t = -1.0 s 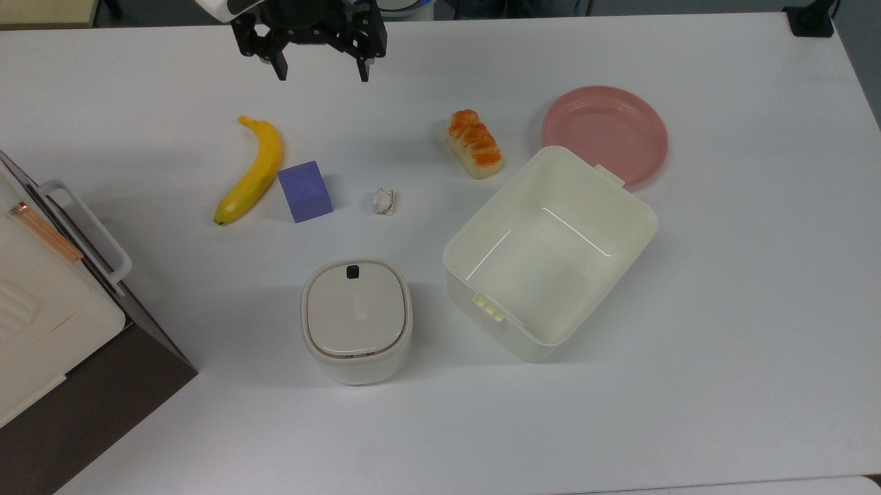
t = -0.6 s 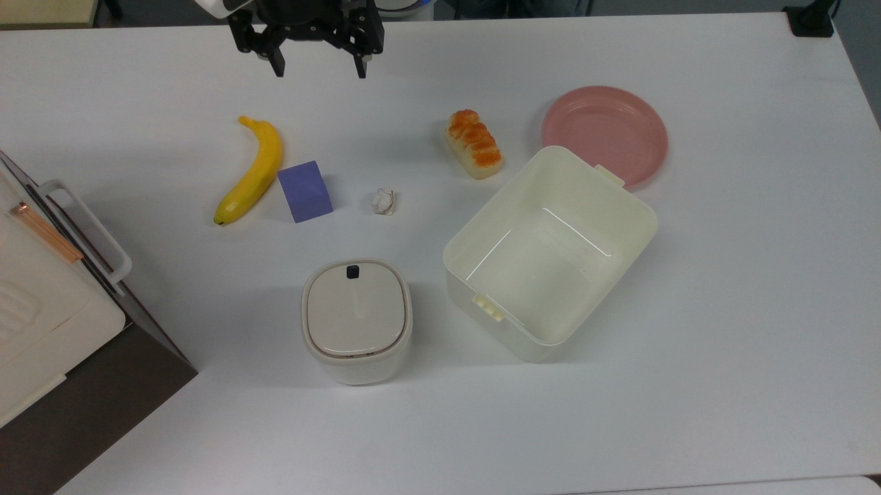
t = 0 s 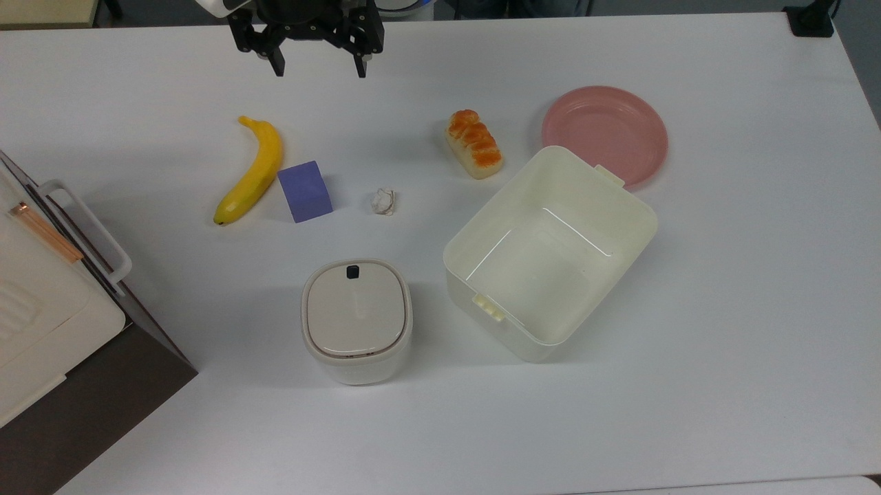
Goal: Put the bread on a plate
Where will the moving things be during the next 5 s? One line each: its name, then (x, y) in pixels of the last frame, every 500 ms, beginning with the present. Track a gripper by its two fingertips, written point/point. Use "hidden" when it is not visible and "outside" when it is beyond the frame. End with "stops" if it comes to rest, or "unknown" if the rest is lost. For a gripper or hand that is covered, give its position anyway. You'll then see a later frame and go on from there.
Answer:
golden bread roll: (474, 144) (474, 144) (474, 144) (474, 144) (474, 144) (474, 145) (475, 146) (527, 131) (593, 124) (600, 143) (602, 144)
gripper: (282, 70)/(359, 71) (296, 72)/(372, 72) (343, 78)/(416, 74) (409, 102)/(475, 93) (422, 132)/(477, 121) (439, 137)/(490, 125) (457, 149)/(482, 143) (515, 134)/(525, 132) (580, 125)/(600, 122) (568, 130)/(622, 125) (539, 93)/(597, 94)

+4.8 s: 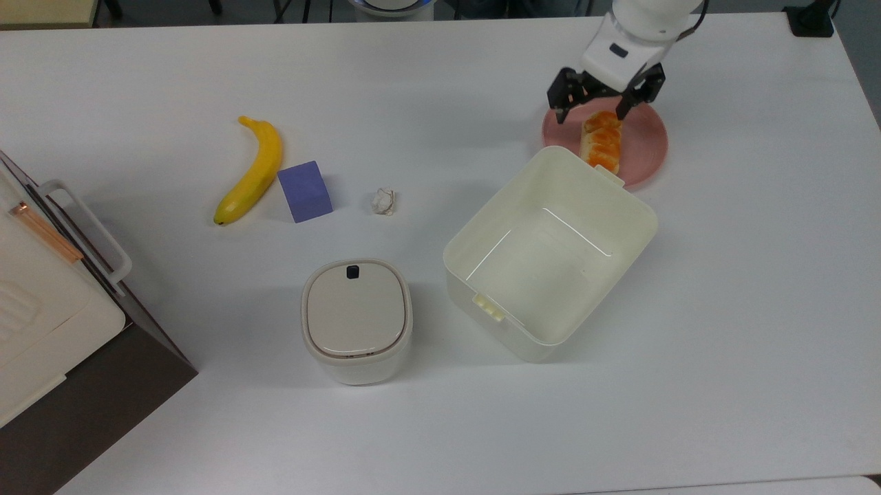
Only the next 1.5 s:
gripper: (564, 118)/(619, 115) (472, 71)/(537, 73) (325, 69)/(399, 76) (322, 68)/(396, 75)

